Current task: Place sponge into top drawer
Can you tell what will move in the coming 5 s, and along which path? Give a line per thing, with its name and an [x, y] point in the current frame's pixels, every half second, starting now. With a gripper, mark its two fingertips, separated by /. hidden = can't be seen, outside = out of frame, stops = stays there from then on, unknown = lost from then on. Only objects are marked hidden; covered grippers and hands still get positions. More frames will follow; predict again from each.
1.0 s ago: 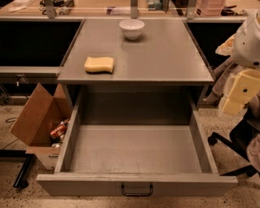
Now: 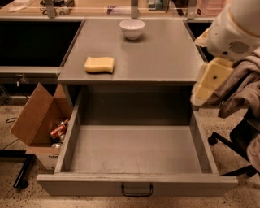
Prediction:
robot gripper: [197, 103]/[195, 91] [170, 94]/[170, 83] [155, 88]/[155, 77] [140, 81]/[141, 71] [115, 70]/[116, 61] [100, 72]/[102, 62] [96, 73]/[98, 62] [98, 73]/[101, 62] [99, 74]/[101, 62] [98, 71]/[100, 60] [97, 70]/[99, 59]

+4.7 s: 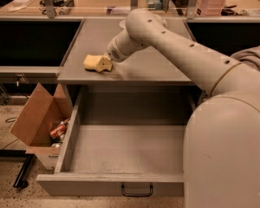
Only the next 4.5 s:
yellow sponge: [98, 63] [97, 63] [99, 71] [103, 83] [106, 92] [110, 98] [113, 105] [114, 117] [115, 129] [116, 136]
robot gripper: [97, 69]/[99, 59] [97, 70]/[98, 59] [99, 78]/[101, 67] [103, 90]/[105, 78] [106, 99]/[109, 87] [109, 106]/[112, 93] [112, 113]/[115, 100] [113, 125]/[116, 113] [114, 137]/[117, 125] [115, 144]/[118, 133]

